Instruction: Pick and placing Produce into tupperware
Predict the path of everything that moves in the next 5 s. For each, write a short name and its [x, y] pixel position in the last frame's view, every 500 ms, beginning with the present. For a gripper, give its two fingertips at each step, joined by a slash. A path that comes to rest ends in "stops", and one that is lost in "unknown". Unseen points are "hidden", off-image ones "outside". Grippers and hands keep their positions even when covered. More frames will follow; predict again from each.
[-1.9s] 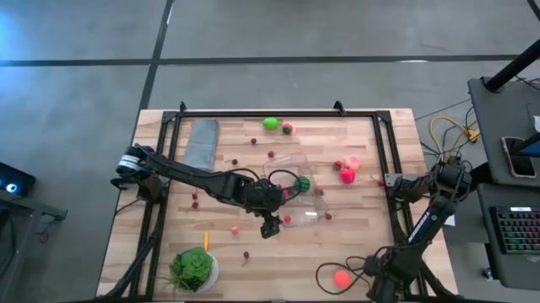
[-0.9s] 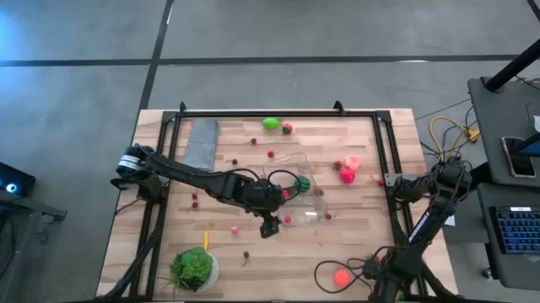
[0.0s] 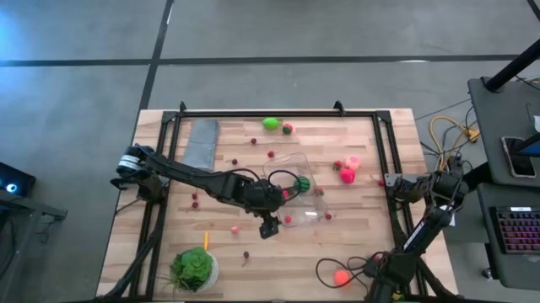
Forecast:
yellow toy pineapple: [395, 294] hidden hidden hidden hidden hidden [294, 215] stops
green toy watermelon: [302, 184] [302, 184] [302, 184] [302, 184] [302, 184] [296, 179] [288, 176] [290, 176] [292, 173] stops
robot's left gripper: [278, 207]/[281, 222] [276, 207]/[279, 222] [262, 189]/[266, 204] [243, 191]/[247, 205] [224, 187]/[230, 199] [225, 185]/[231, 198] [229, 186]/[233, 199] [202, 182]/[211, 191] [186, 187]/[197, 194] [189, 192]/[200, 198] [192, 195]/[201, 200]
robot's right gripper: [393, 300]/[402, 284] [389, 301]/[397, 289] [364, 284]/[372, 274] [328, 228]/[338, 219] [301, 192]/[312, 184] [328, 213]/[342, 199] [353, 239]/[368, 225] [345, 239]/[360, 228] [347, 235]/[364, 227] [345, 233]/[362, 226] [343, 230]/[360, 222]

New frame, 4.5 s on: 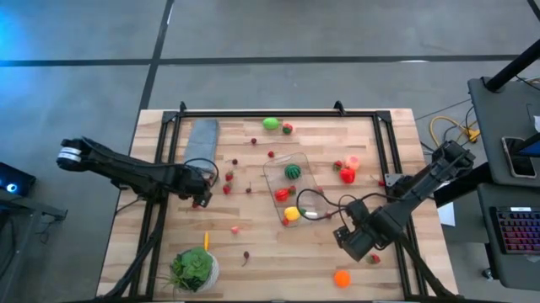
robot's left gripper: [189, 192]/[200, 198] [192, 195]/[201, 200] [194, 196]/[199, 199] [197, 193]/[200, 195] [240, 176]/[242, 178] [272, 178]/[272, 182] [276, 166]/[281, 178] [224, 167]/[231, 178] [232, 156]/[239, 167] [224, 159]/[231, 169] [226, 154]/[232, 165]
robot's right gripper: [345, 233]/[362, 226] [343, 230]/[360, 222] [343, 230]/[360, 222] [343, 230]/[359, 222] [341, 229]/[358, 224] [332, 204]/[347, 205] [330, 200]/[344, 200] [342, 193]/[359, 193] [350, 179]/[367, 176] [343, 176]/[359, 174] [338, 175]/[357, 173]

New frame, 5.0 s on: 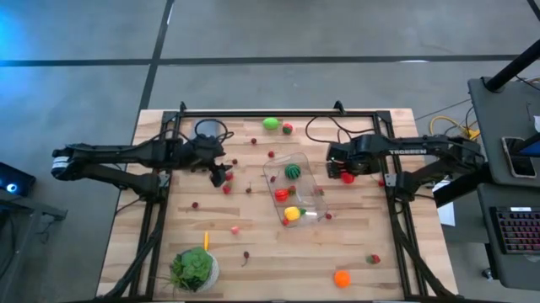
red pomegranate: [348, 175] [348, 176] [346, 177] [340, 178] [308, 172] [304, 189] stops
robot's left gripper: [226, 154]/[232, 165] [225, 154]/[232, 165] [225, 154]/[232, 165] [225, 154]/[232, 165] [225, 154]/[232, 165] [223, 155]/[229, 166] [204, 165]/[212, 175] [211, 170]/[213, 182] [216, 172]/[218, 182] [216, 172]/[217, 179] [219, 168]/[220, 175]
robot's right gripper: [338, 175]/[357, 173] [340, 181]/[358, 177] [338, 178]/[352, 175] [333, 182]/[347, 178] [296, 170]/[308, 166] [290, 188]/[305, 178] [281, 140]/[299, 131] [280, 121]/[297, 114] [282, 124]/[298, 117] stops

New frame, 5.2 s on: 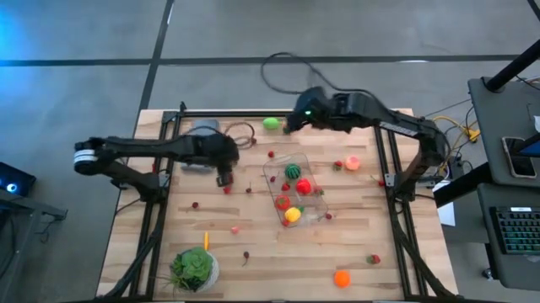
strawberry: hidden [267, 157] [278, 176] stops
robot's left gripper: [232, 158]/[234, 165] [270, 154]/[272, 160] [284, 162]/[291, 169] [226, 167]/[236, 177] [190, 189]/[201, 197] [187, 197]/[198, 204] [192, 199]/[199, 204] [191, 203]/[199, 208] [193, 205]/[200, 211] [195, 207]/[199, 209] [221, 184]/[224, 187]
robot's right gripper: [295, 114]/[314, 111] [342, 95]/[361, 92] [349, 113]/[366, 103] [340, 122]/[355, 109] [326, 119]/[341, 107] [321, 120]/[336, 107] [322, 117]/[337, 105] stops

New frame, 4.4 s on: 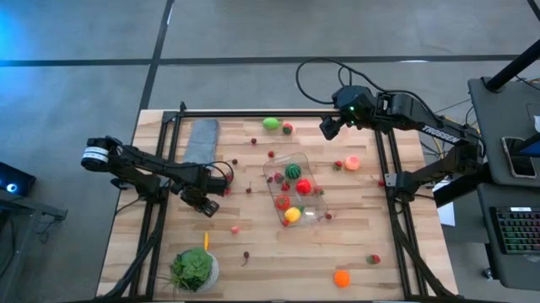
robot's left gripper: [195, 206]/[199, 210] [213, 194]/[216, 197] [265, 155]/[267, 159] [280, 160]/[284, 167] [217, 176]/[227, 182] [230, 165]/[239, 170] [225, 161]/[232, 167] stops
robot's right gripper: [322, 117]/[337, 105] [323, 116]/[338, 104] [337, 111]/[353, 99] [353, 111]/[369, 99] [350, 113]/[365, 100] [350, 131]/[366, 119] [356, 164]/[364, 150] [350, 168]/[357, 154] [349, 173]/[356, 159] [350, 171]/[355, 160] [343, 169]/[349, 159]

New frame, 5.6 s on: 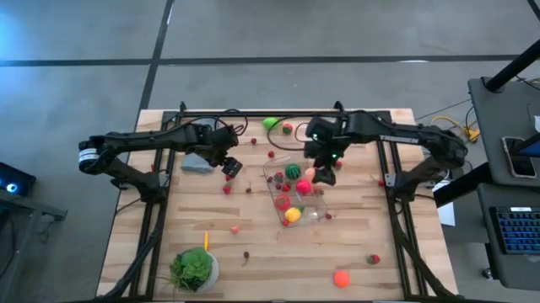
pink peach: [311, 174] [300, 181] [300, 203] stops
small yellow banana: [206, 241] [206, 241] [206, 241] [206, 241] [206, 241] [206, 241] [206, 241] [205, 238] [205, 238] hidden [265, 154]
robot's left gripper: [225, 162]/[233, 168] [226, 168]/[234, 173] [204, 188]/[213, 193] [194, 218]/[203, 221] [207, 231]/[216, 234] [202, 239]/[211, 241] [203, 241]/[211, 243] [203, 240]/[205, 241] [204, 239]/[206, 240] [232, 201]/[234, 202] [269, 154]/[271, 155]
robot's right gripper: [313, 181]/[313, 171] [303, 187]/[300, 175] [312, 175]/[314, 159] [330, 146]/[339, 129] [346, 139]/[355, 124] [344, 141]/[354, 125] stops

